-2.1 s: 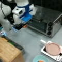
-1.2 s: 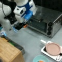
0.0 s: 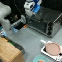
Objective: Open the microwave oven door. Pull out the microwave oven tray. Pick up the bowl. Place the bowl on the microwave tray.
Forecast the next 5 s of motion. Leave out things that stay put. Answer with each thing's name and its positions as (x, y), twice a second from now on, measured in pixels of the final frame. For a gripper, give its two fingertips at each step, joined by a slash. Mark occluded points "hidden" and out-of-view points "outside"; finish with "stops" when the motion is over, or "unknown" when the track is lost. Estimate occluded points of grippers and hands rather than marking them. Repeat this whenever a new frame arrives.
glass oven door with handle: (36, 24) (36, 24) (36, 24) (36, 24) (36, 24) (36, 24) (36, 24) (36, 24) (36, 25) (35, 25) (34, 26)
gripper: (34, 15)/(38, 9) (34, 16)/(38, 10) (34, 16)/(39, 10) (37, 15)/(41, 9) (38, 15)/(42, 9) (38, 16)/(42, 9) (36, 18)/(40, 11) (38, 19)/(42, 12) (37, 20)/(41, 14) (36, 23)/(39, 16) (35, 23)/(38, 16)

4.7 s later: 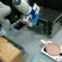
glass oven door with handle: (35, 25) (34, 26) (33, 27) (32, 28) (32, 30) (31, 31) (31, 34) stops
gripper: (35, 23)/(38, 16) (35, 24)/(38, 17) (33, 28)/(36, 21) (32, 30)/(34, 23) (31, 32)/(34, 25) (30, 34)/(34, 27) (28, 37)/(32, 30) (28, 36)/(32, 29) (29, 35)/(32, 28) (29, 35)/(32, 28) (29, 34)/(32, 27)

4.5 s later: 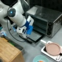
gripper: (29, 35)/(32, 28) (29, 34)/(32, 27) (29, 34)/(31, 27) (30, 34)/(31, 27) (30, 34)/(31, 27) (31, 33)/(31, 26) (32, 31)/(31, 25) (32, 31)/(32, 24) (33, 31)/(32, 25) (33, 31)/(32, 24) (35, 30)/(34, 23)

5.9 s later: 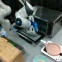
metal oven tray: (40, 25) (40, 25) (40, 25) (40, 25) (40, 25) (40, 25) (40, 25) (40, 25) (39, 26) (39, 26) (38, 27)
gripper: (36, 29)/(35, 22) (36, 29)/(35, 22) (38, 30)/(37, 23) (38, 30)/(38, 24) (38, 30)/(37, 24) (38, 29)/(37, 24) (37, 27)/(37, 26) (37, 27)/(37, 26) (37, 27)/(37, 26) (36, 28)/(36, 27) (35, 29)/(35, 28)

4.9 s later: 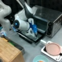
metal oven tray: (38, 27) (38, 27) (37, 28) (37, 28) stops
gripper: (35, 29)/(35, 28) (34, 29)/(34, 28) (34, 30)/(34, 29) (33, 31)/(33, 30) (33, 33)/(33, 29) (33, 35)/(32, 28) (32, 35)/(31, 28) (31, 36)/(31, 29) (30, 35)/(32, 29) (30, 36)/(33, 30) (28, 38)/(32, 32)

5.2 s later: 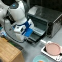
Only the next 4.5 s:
gripper: (26, 40)/(31, 34) (27, 42)/(33, 36) (31, 44)/(36, 38) (31, 50)/(36, 43) (31, 56)/(36, 48) (31, 61)/(36, 52) outside/(36, 56) outside/(37, 57) outside/(38, 58) outside/(40, 58)

